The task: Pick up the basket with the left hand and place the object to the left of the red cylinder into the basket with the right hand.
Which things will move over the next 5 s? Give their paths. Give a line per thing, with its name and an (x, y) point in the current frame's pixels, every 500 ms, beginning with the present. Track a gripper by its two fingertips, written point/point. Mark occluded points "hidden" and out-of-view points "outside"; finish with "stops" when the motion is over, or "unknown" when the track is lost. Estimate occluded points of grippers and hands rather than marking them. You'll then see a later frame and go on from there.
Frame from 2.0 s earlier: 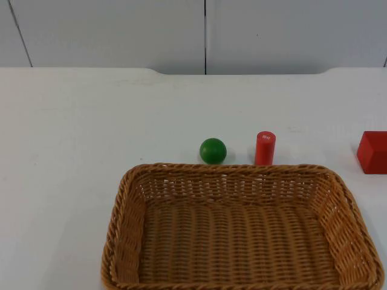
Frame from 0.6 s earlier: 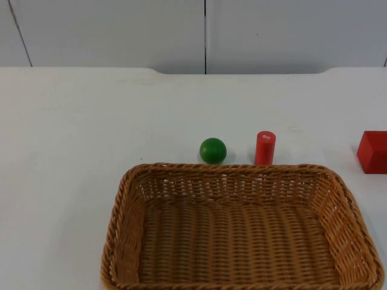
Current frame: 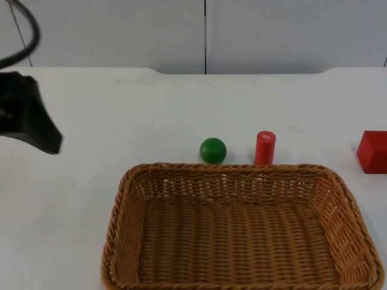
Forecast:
brown wicker basket: (241, 228) (240, 234) (238, 240) (233, 248) (142, 215) (84, 185) (70, 175) (51, 167) (39, 162) (40, 162) (39, 172)
robot's left gripper: outside/(48, 146) (88, 191)/(142, 191) (130, 232)/(151, 232) (133, 233)/(141, 233) (16, 199)/(24, 197) outside outside outside outside outside outside
robot's right gripper: outside outside outside outside outside outside outside (323, 104)/(369, 77) (222, 117)/(253, 92) (210, 160)/(232, 130) (203, 176)/(216, 152)

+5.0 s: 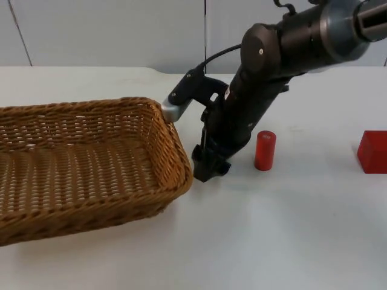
brown wicker basket: (39, 172) (40, 170) (41, 168) (42, 167) (43, 167) (44, 165) (46, 162) (48, 159) (64, 161) (112, 187) (161, 232)
green ball: hidden hidden hidden (224, 1) (125, 79) (119, 144) (125, 166) (130, 173) (143, 180) (186, 219) (231, 274)
robot's left gripper: outside outside outside outside outside outside outside outside outside (26, 166)/(33, 163) (62, 229)/(69, 227)
robot's right gripper: (203, 176)/(216, 152) (208, 147)/(218, 129) (223, 18)/(238, 0) (217, 12)/outside (101, 77)/(126, 59) (103, 163)/(129, 140) (88, 52)/(131, 25) outside outside outside outside

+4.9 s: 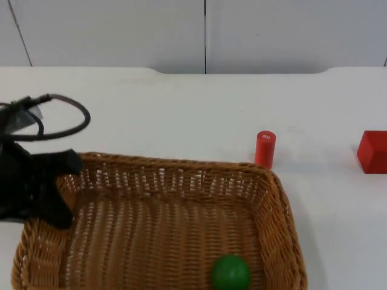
brown wicker basket: (161, 231) (162, 235) (164, 240) stops
robot's left gripper: (60, 224)/(67, 221) (51, 246)/(82, 234) (7, 175)/(57, 167) outside/(8, 52) outside stops

